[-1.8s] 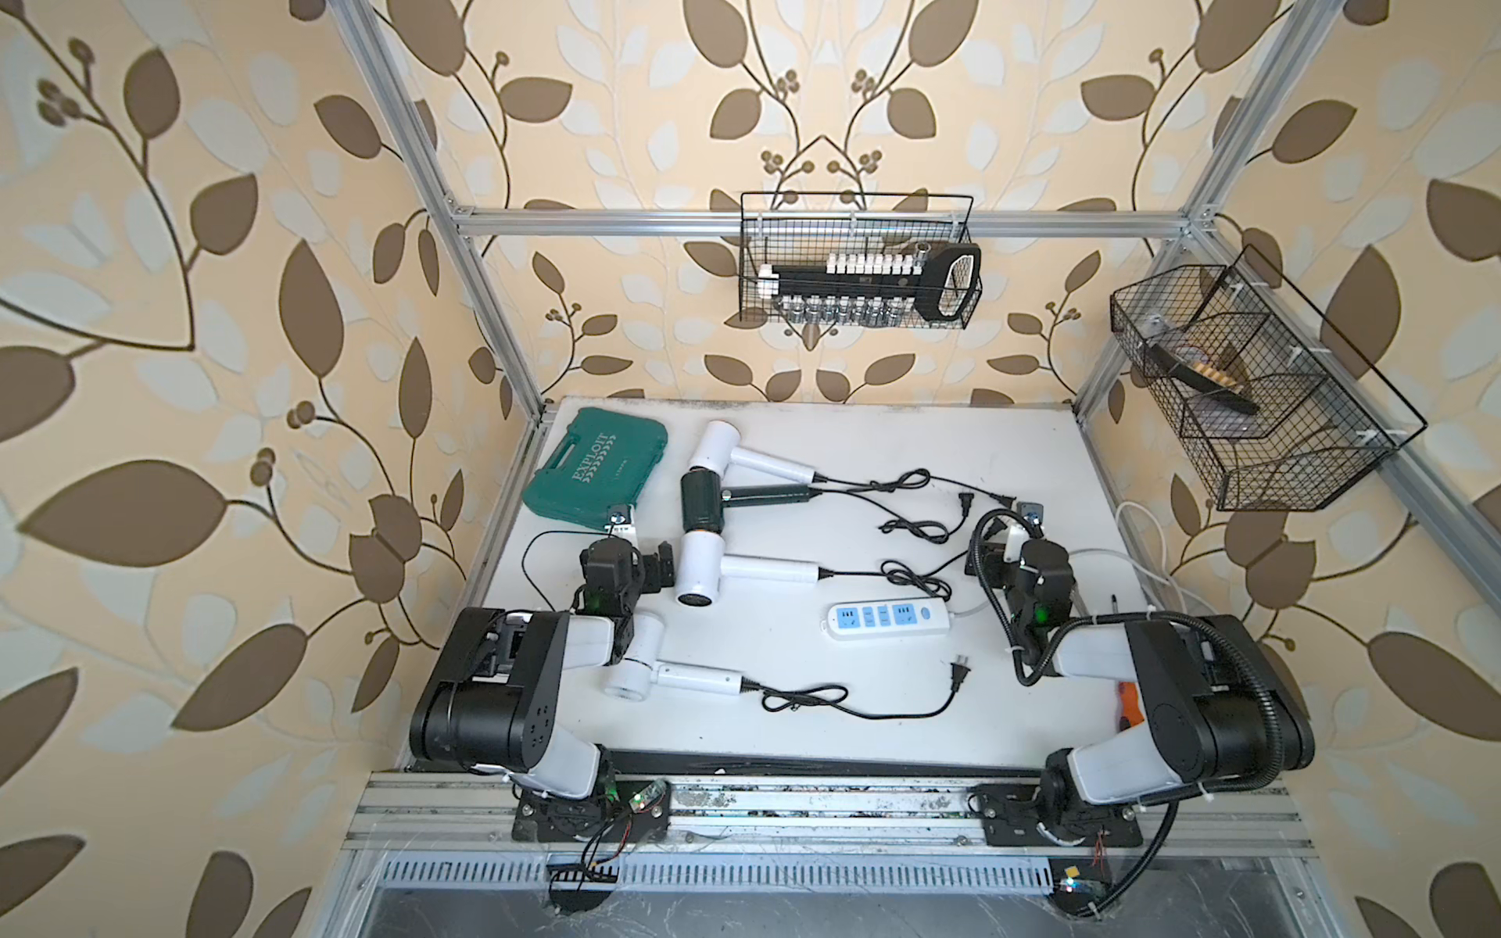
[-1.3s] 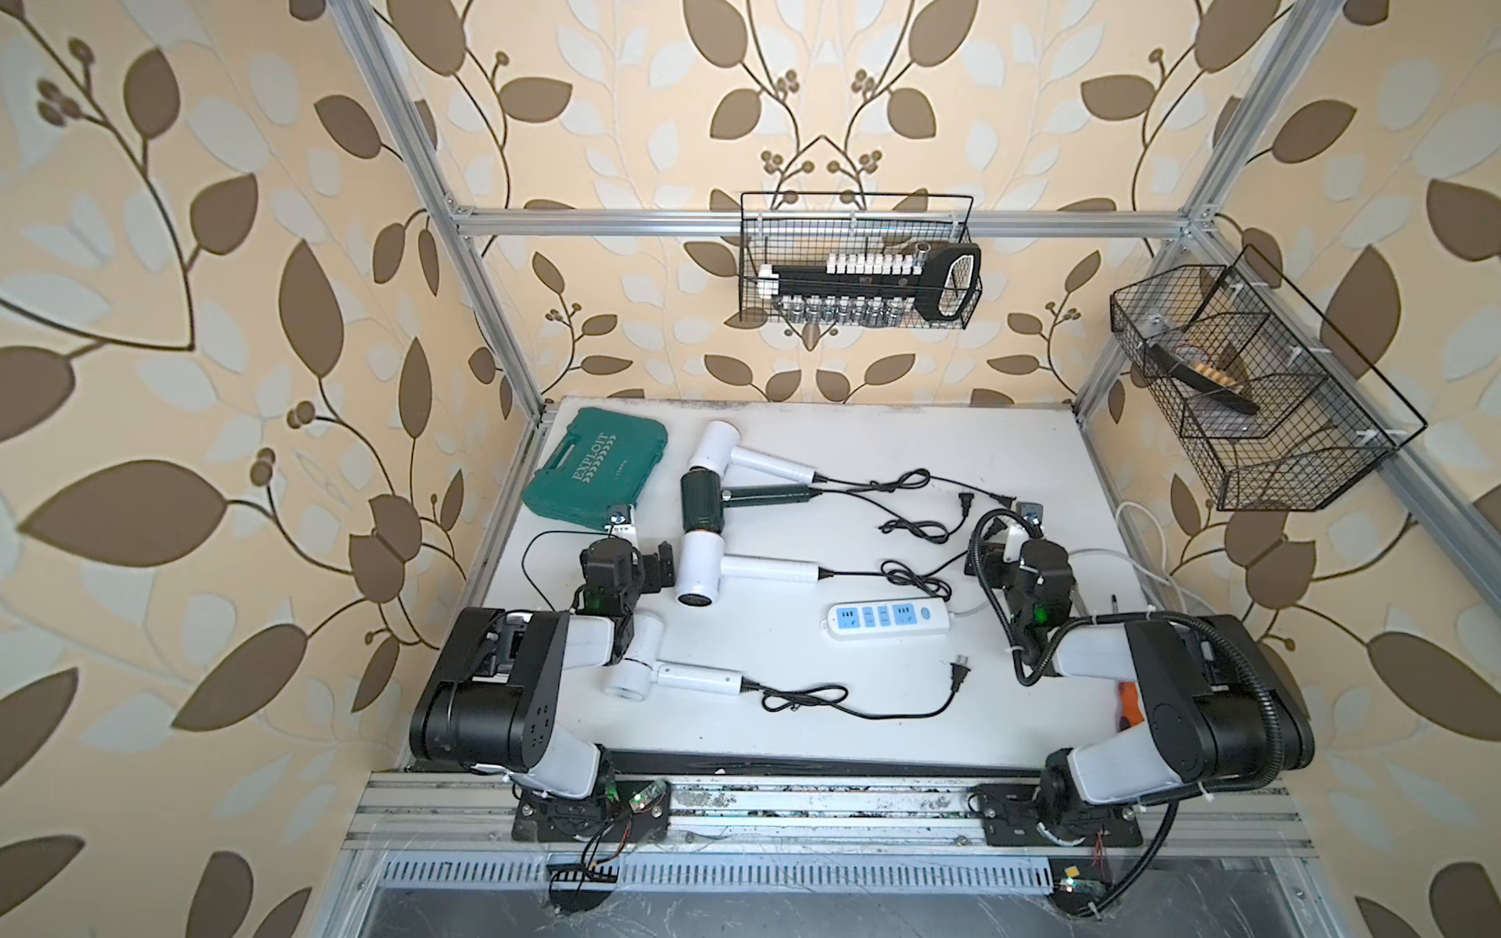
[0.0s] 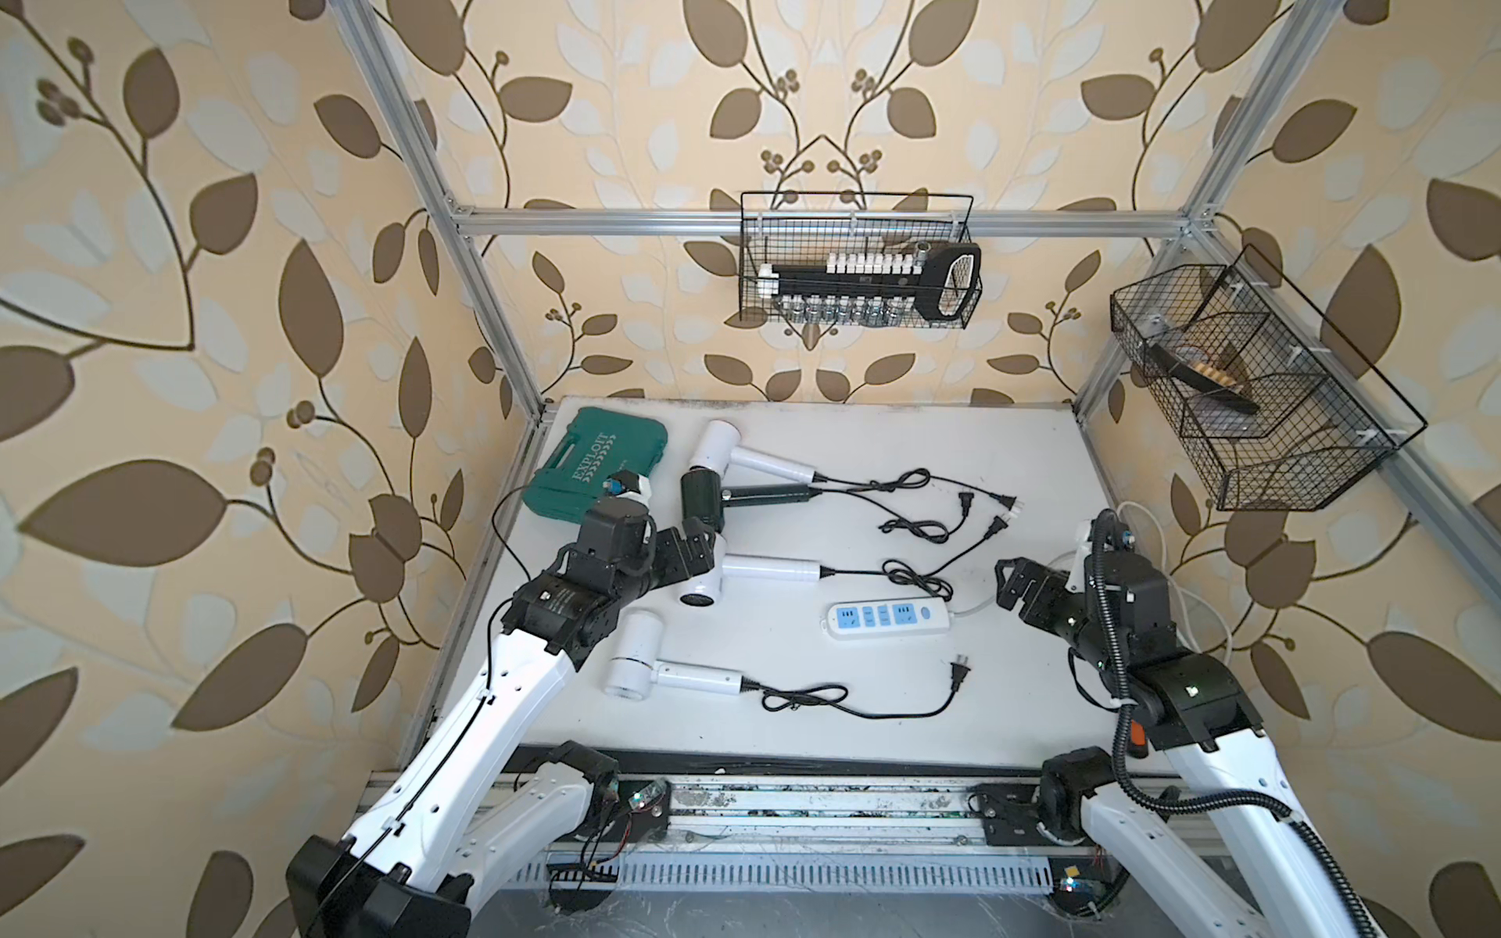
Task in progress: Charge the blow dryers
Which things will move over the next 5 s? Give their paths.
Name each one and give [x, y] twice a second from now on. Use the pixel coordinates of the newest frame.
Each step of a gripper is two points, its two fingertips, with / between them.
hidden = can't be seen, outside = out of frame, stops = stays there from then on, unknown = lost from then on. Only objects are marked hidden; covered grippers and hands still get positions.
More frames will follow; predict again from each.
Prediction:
robot's left gripper: [654, 553]/[711, 535] [687, 610]/[740, 592] [748, 647]/[800, 656] [845, 649]/[889, 684] [887, 666]/[923, 702] [904, 685]/[936, 716] [904, 694]/[935, 724] [910, 702]/[931, 723] [918, 720]/[922, 725] [918, 721]/[919, 722] [906, 697]/[907, 698]
robot's right gripper: [998, 566]/[1057, 590] [951, 607]/[1007, 623] [934, 646]/[990, 666] [984, 632]/[1040, 670] [999, 633]/[1057, 674] [1015, 629]/[1064, 682] [1016, 618]/[1061, 670] [1015, 614]/[1060, 665] stops

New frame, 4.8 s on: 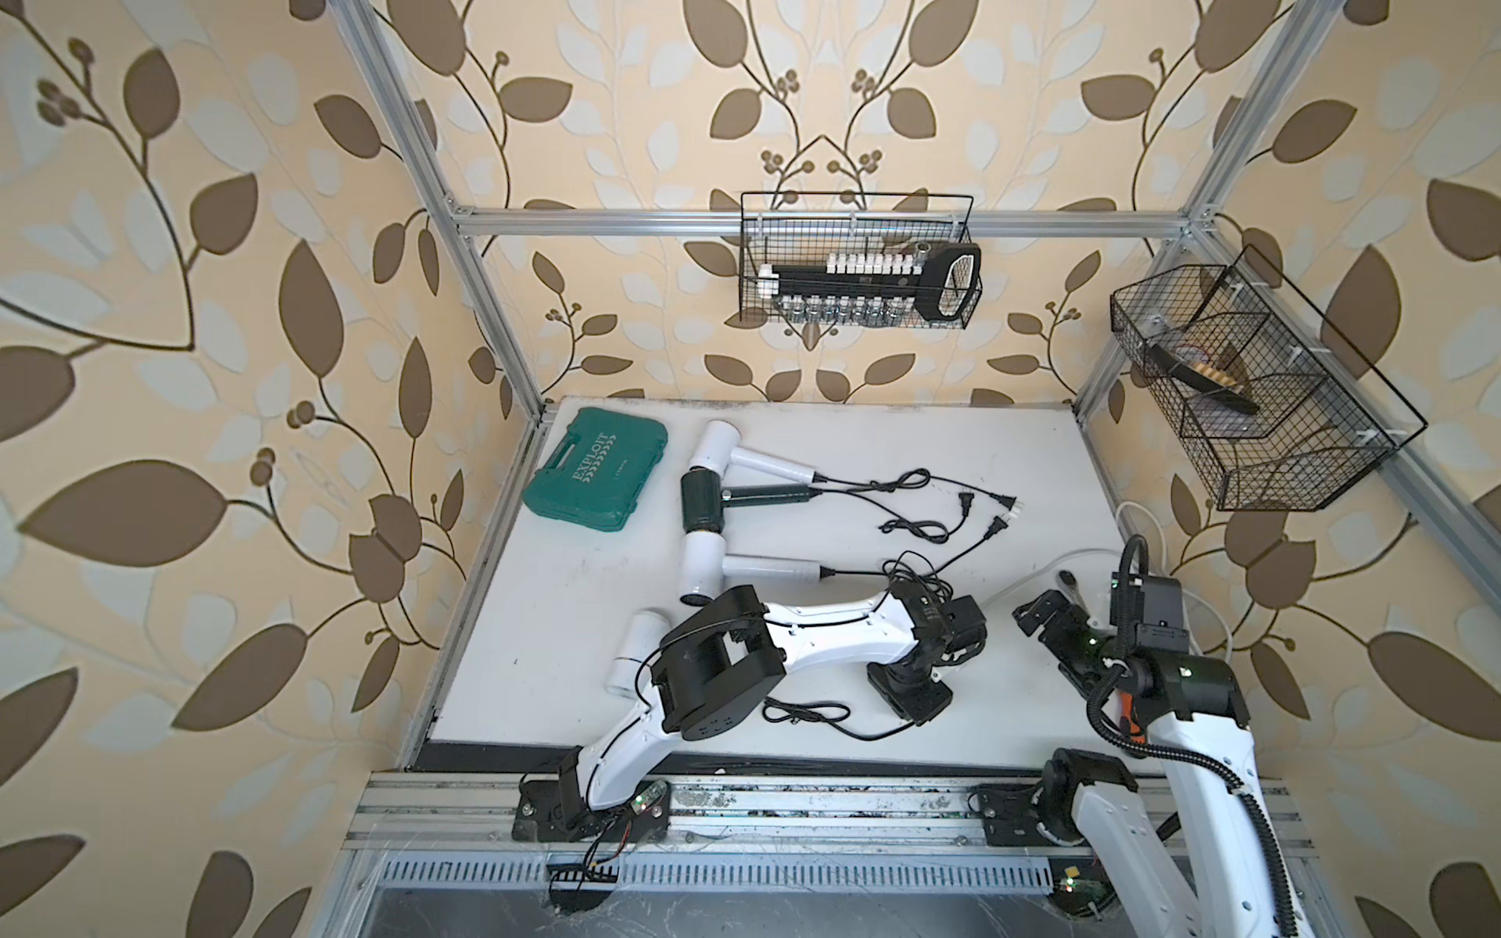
black plug: hidden hidden [929, 654] [928, 656] [927, 658] [907, 649] [879, 634] [854, 619] [852, 635] [842, 682] [838, 679]
robot's left gripper: [908, 714]/[909, 715] [885, 680]/[908, 704] [852, 709]/[873, 735] [859, 722]/[875, 743] [864, 736]/[869, 742] [871, 730]/[872, 732] [863, 659]/[864, 659] [833, 676]/[834, 677] [803, 693]/[803, 694] [789, 715]/[789, 717] [791, 718]/[791, 720]
robot's right gripper: [1016, 613]/[1061, 662] [1011, 609]/[1057, 655] [1008, 608]/[1053, 653] [1008, 608]/[1052, 653] [1008, 608]/[1052, 653] [1001, 606]/[1042, 645] [929, 646]/[978, 648] [871, 672]/[912, 635] [855, 720]/[868, 665] [846, 712]/[852, 672] [847, 723]/[849, 681]

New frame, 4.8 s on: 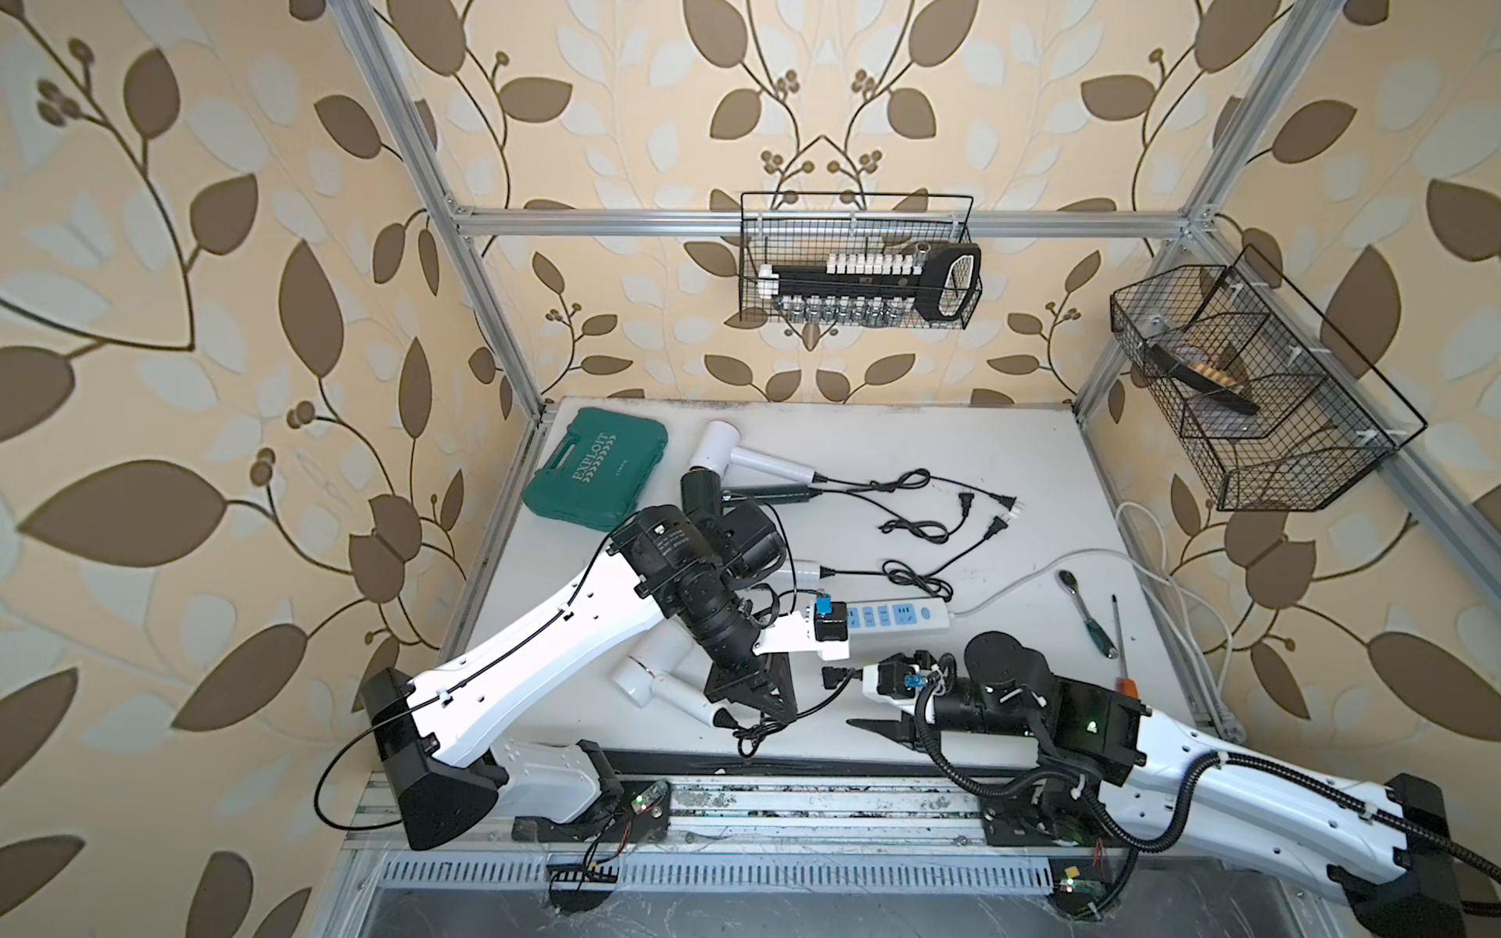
black plug: [837, 678] [840, 680] [840, 680] [843, 680] [846, 680] [852, 631] [859, 604] hidden hidden hidden hidden
robot's left gripper: [791, 718]/[791, 719] [793, 716]/[793, 718] [794, 715]/[794, 717] [794, 715]/[794, 717] [793, 712]/[793, 714] [780, 610]/[797, 639] [752, 606]/[778, 630] [756, 612]/[783, 633] [756, 626]/[782, 646] stops
robot's right gripper: [849, 721]/[851, 678] [852, 701]/[857, 662] [845, 707]/[846, 669] [839, 701]/[839, 672] [840, 687]/[841, 680] [841, 631]/[844, 625] [850, 603]/[855, 600] [844, 597]/[849, 596] stops

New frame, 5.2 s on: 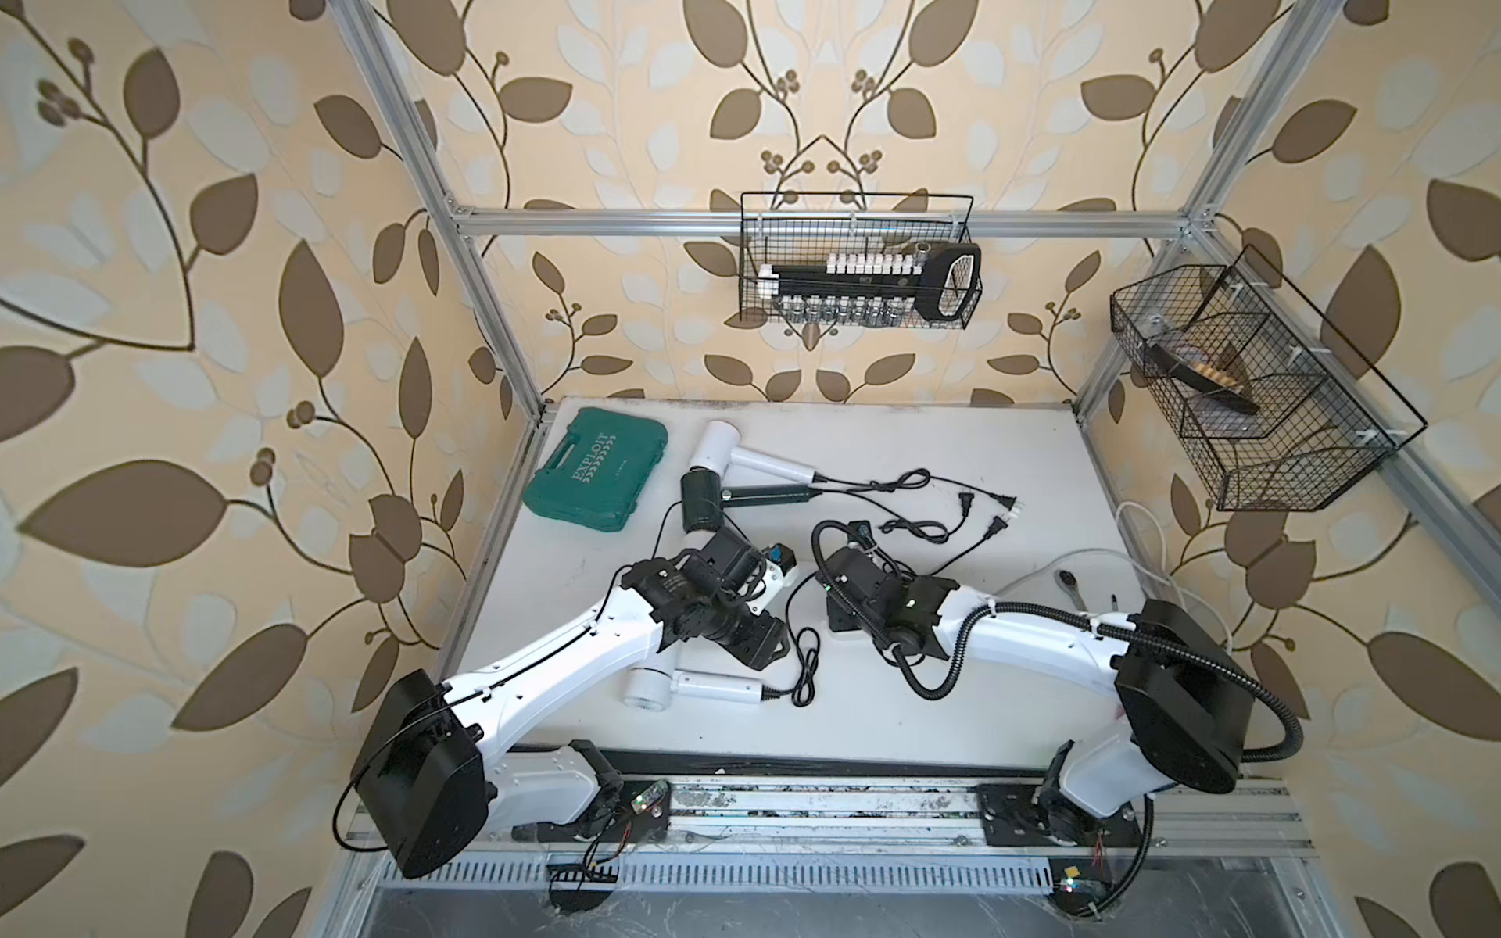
robot's left gripper: [760, 633]/[786, 651] [760, 633]/[786, 651] [760, 633]/[786, 652] [760, 633]/[785, 652] [760, 633]/[785, 652] [760, 633]/[786, 652] [759, 632]/[785, 652] [755, 629]/[783, 650] [753, 624]/[782, 646] [788, 579]/[817, 598] [824, 554]/[850, 572]
robot's right gripper: [844, 593]/[850, 593] [845, 597]/[850, 597] [850, 603]/[855, 603] [848, 598]/[853, 599] [851, 609]/[856, 609] [850, 606]/[855, 607] [848, 605]/[853, 606] [841, 601]/[851, 603] [827, 616]/[881, 619] [893, 584]/[945, 597] [941, 564]/[979, 584]

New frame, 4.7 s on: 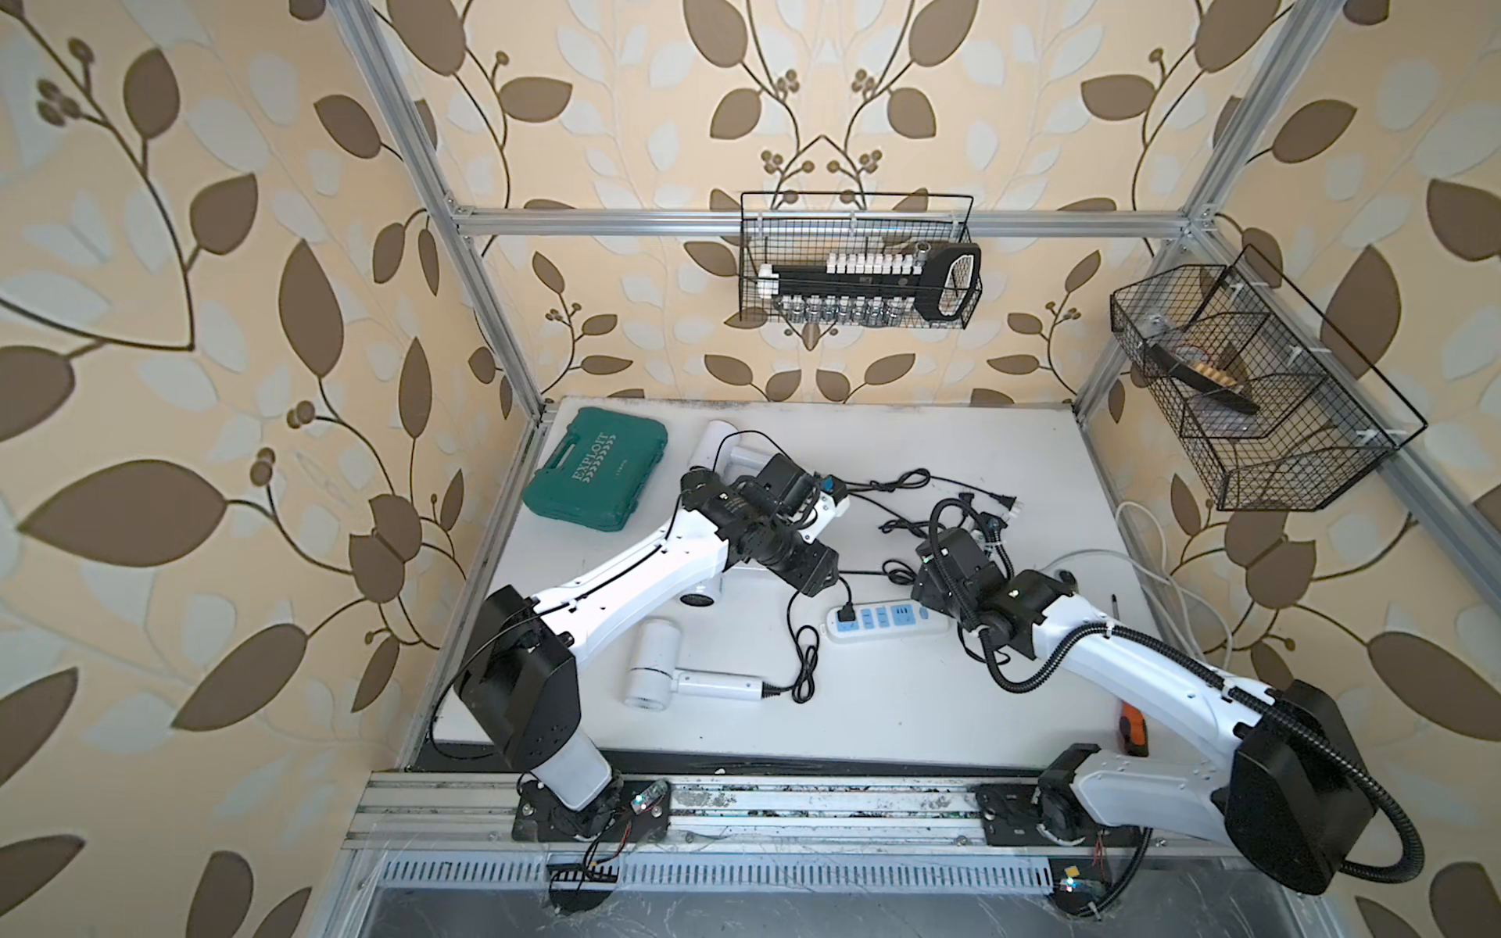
robot's left gripper: [808, 562]/[835, 581] [825, 557]/[851, 574] [823, 562]/[848, 580] [823, 562]/[848, 580] [845, 547]/[870, 564] [875, 538]/[898, 555] [886, 550]/[903, 566] [882, 571]/[898, 588] stops
robot's right gripper: [925, 576]/[973, 594] [937, 552]/[969, 571] [926, 551]/[942, 563] [931, 561]/[932, 562] [926, 538]/[927, 539] [895, 546]/[896, 547] stops

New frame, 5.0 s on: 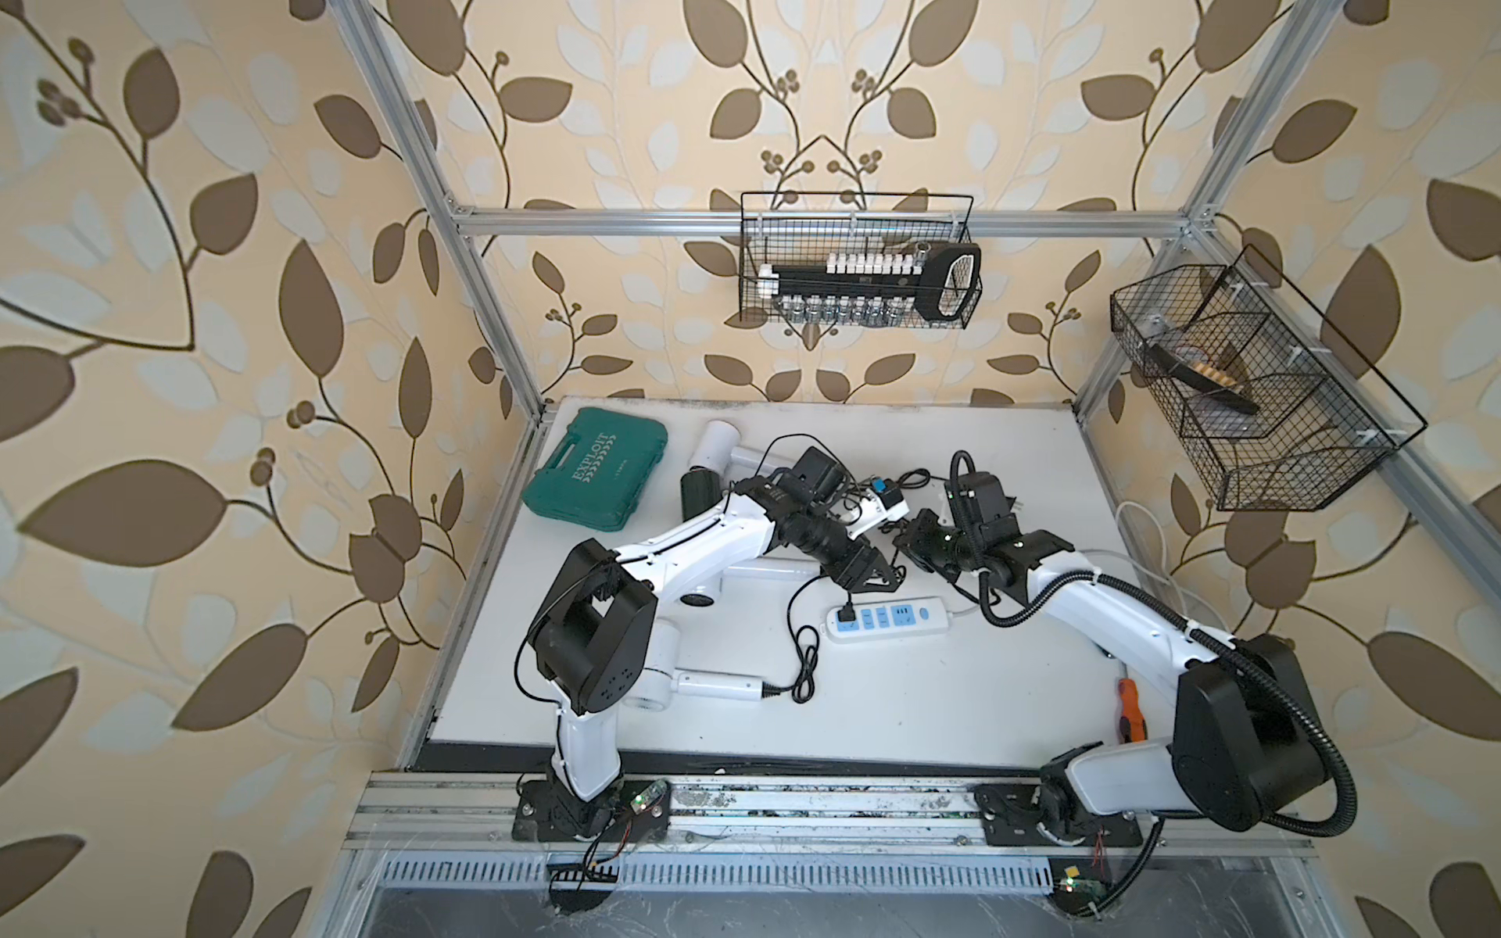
robot's right gripper: [896, 541]/[897, 542] [896, 541]/[898, 542] [896, 540]/[897, 541] [899, 535]/[900, 536] [894, 530]/[895, 531] [899, 528]/[918, 546] [936, 527]/[955, 545] stops

